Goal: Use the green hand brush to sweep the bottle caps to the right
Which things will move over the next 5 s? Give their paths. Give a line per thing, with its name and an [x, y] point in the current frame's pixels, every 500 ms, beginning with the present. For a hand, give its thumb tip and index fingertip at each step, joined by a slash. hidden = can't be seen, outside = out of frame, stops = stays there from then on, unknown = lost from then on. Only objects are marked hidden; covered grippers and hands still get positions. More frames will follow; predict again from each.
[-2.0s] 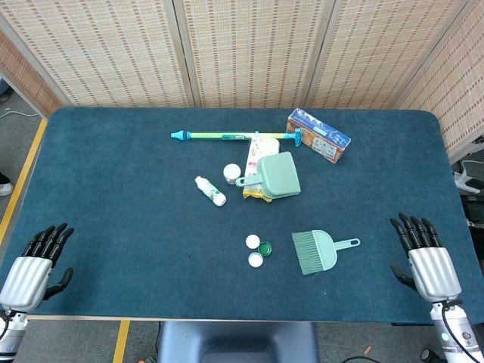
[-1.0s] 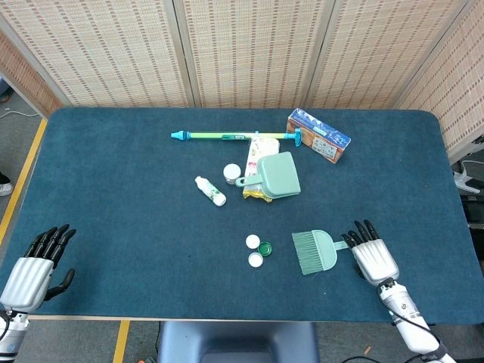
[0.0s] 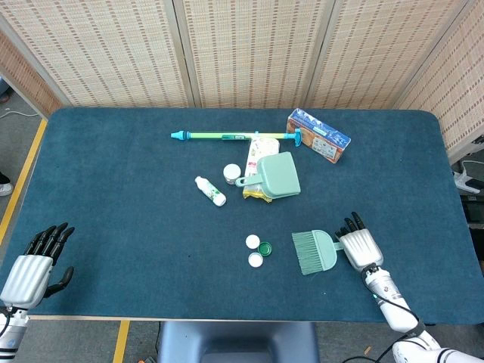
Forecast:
green hand brush: [321, 250] [321, 252] [319, 248] [307, 245] [260, 254] [245, 252] [253, 248] [267, 242] [287, 235] [311, 229] [339, 221]
white bottle cap: [253, 241] [253, 241] [253, 241] [253, 241] hidden hidden hidden hidden [268, 230] [275, 224] [275, 224]
green bottle cap: [265, 248] [265, 248] [265, 248] [265, 248] hidden hidden hidden hidden hidden hidden [309, 213]
right robot hand: [346, 251]/[336, 233] [345, 250]/[334, 234] [344, 250]/[333, 233] [333, 244]/[321, 229] [281, 243]/[266, 234] [274, 242]/[266, 228] [275, 240]/[270, 226] [290, 232]/[285, 221] [310, 227]/[305, 215] [335, 221]/[330, 209] [363, 213]/[359, 202]

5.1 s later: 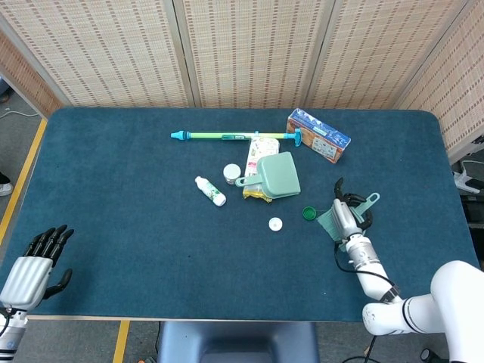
green hand brush: [345, 219] [355, 214] [295, 217] [281, 215] [303, 210] [337, 201] [362, 195] [352, 192] [332, 191] [362, 188] [362, 195]
white bottle cap: [275, 224] [275, 224] [275, 224] hidden hidden hidden [322, 195] [322, 195] hidden hidden hidden
green bottle cap: [309, 213] [309, 213] hidden [309, 213] [309, 213] hidden [334, 203] [334, 203] hidden hidden hidden
left robot hand: [70, 269]/[73, 230] [76, 268]/[79, 229] [73, 269]/[76, 229] [73, 267]/[75, 227] [72, 268]/[75, 229] [75, 269]/[79, 230] [78, 270]/[83, 231] [79, 269]/[83, 230] [76, 268]/[80, 228] [78, 269]/[83, 229] [79, 270]/[84, 230]
right robot hand: [368, 212]/[365, 200] [380, 207]/[379, 196] [321, 208]/[318, 197] [302, 208]/[299, 197] [323, 204]/[319, 192] [357, 198]/[355, 186] [384, 192]/[383, 181] [376, 188]/[376, 177] [352, 187]/[352, 176] [382, 186]/[381, 175] [386, 190]/[386, 179]

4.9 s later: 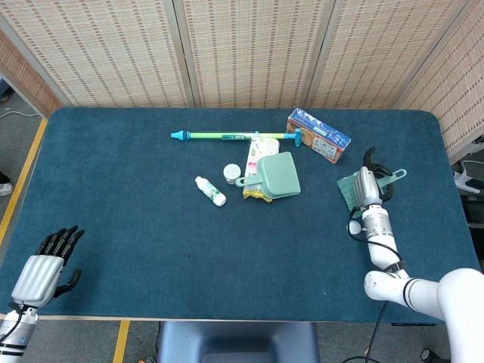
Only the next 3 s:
green hand brush: [367, 188] [343, 222] [360, 216] [380, 200] [366, 206] [347, 227] [342, 236]
white bottle cap: [353, 227] hidden hidden hidden hidden [374, 208] [374, 208]
right robot hand: [390, 185]/[391, 174] [368, 213]/[366, 200] [384, 207]/[380, 197] [401, 192]/[397, 183] [394, 200]/[397, 190] [373, 226]/[366, 212] [363, 243]/[351, 216]

